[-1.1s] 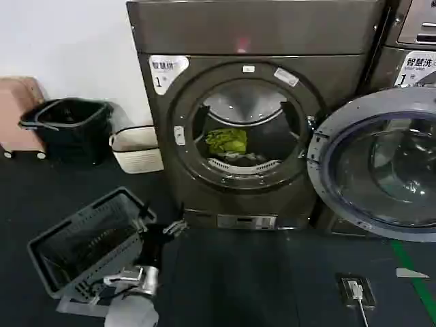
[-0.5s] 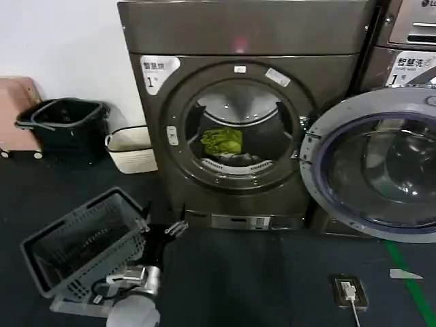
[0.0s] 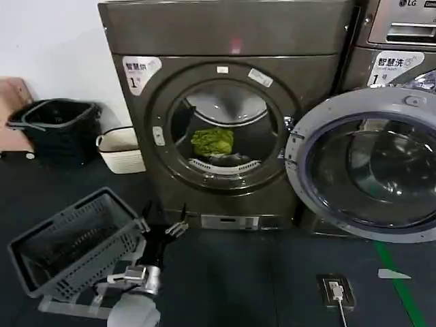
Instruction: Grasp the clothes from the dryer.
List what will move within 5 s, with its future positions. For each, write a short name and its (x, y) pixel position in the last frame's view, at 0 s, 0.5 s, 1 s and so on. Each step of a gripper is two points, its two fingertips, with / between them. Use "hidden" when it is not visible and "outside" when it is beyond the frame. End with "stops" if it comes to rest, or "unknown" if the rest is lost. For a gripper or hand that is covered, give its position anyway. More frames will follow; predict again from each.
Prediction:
white garment with red print: (225, 159) (218, 160) (212, 160) (206, 160) (203, 165) (205, 171) (205, 181) (205, 190) stops
robot's left gripper: (152, 198)/(178, 200) (151, 199)/(177, 201) (149, 198)/(176, 200) (150, 195)/(176, 198) (151, 194)/(177, 197) (150, 195)/(177, 198) (150, 195)/(176, 197) (150, 193)/(177, 196) (160, 176)/(184, 178) (168, 147)/(190, 148) (180, 135)/(199, 139)

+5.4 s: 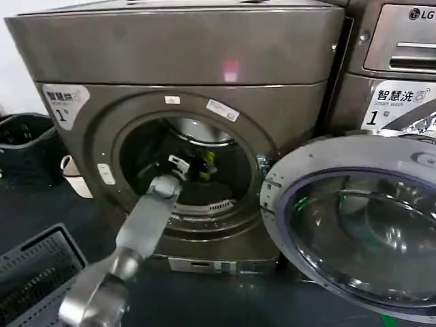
white garment with red print: (207, 192) (206, 192) (207, 192) (207, 192) (207, 192) (208, 193) (208, 191) (213, 188) (218, 184) (217, 167) (199, 157)
robot's left gripper: (207, 147)/(221, 160) (214, 169)/(218, 187) (196, 175)/(194, 193) (188, 175)/(186, 193) (188, 180)/(186, 197) (188, 195)/(188, 195) (187, 198)/(187, 198) (190, 199)/(190, 199) (203, 181)/(203, 181) (207, 152)/(207, 152) (192, 127)/(192, 127)

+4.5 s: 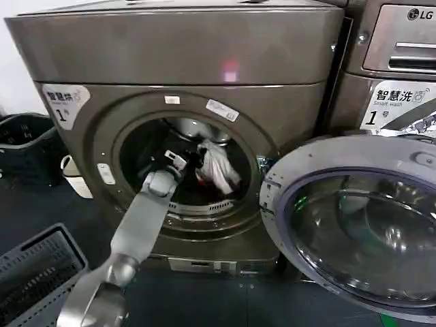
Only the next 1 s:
white garment with red print: (217, 167) (199, 157) (196, 159)
robot's left gripper: (207, 152)/(207, 152) (192, 127)/(192, 127) (180, 124)/(180, 124)

